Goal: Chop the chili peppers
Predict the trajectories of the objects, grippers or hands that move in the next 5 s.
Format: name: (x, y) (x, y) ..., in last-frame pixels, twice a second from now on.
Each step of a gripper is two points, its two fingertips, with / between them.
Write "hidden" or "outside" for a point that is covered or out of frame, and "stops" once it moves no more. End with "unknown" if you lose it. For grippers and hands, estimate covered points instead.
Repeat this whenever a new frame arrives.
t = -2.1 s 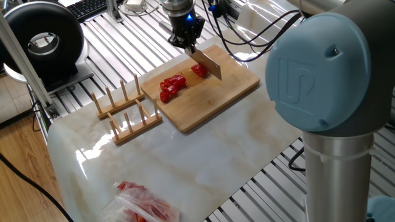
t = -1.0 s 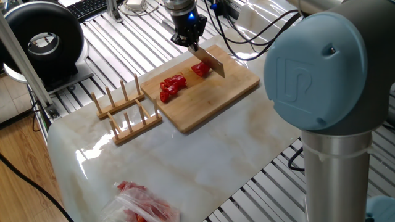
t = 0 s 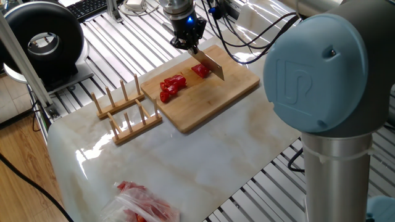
steel cleaver: (201, 57) (202, 59) (201, 60) (200, 61) (197, 61) (195, 61) stops
large red chili pepper piece: (201, 70) (202, 71) (201, 71) (200, 71) (196, 72) (193, 73) stops
gripper: (194, 52)/(195, 52) (194, 53)/(194, 53) (193, 54)/(194, 54) (192, 56)/(192, 56) (190, 56)/(190, 56) (188, 57)/(188, 57) stops

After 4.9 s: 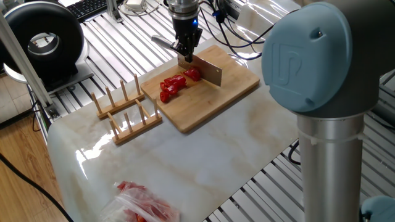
steel cleaver: (194, 64) (194, 64) (193, 64) (193, 62) (193, 61) (193, 63) (191, 62) (185, 61) (183, 61) (184, 59) (184, 56)
gripper: (188, 60)/(188, 60) (188, 60)/(188, 59) (187, 62)/(187, 62) (188, 60)/(188, 60) (188, 59)/(188, 59) (189, 60)/(189, 59) (187, 61)/(187, 60) (180, 57)/(180, 57) (177, 58)/(178, 58) (178, 56)/(178, 56) (179, 52)/(180, 52)

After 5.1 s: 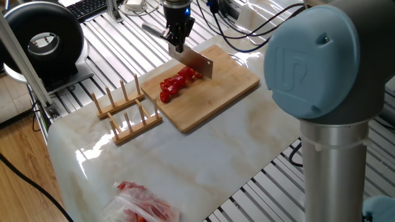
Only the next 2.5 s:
gripper: (180, 51)/(180, 51) (181, 47)/(181, 46) (179, 44)/(179, 43) stops

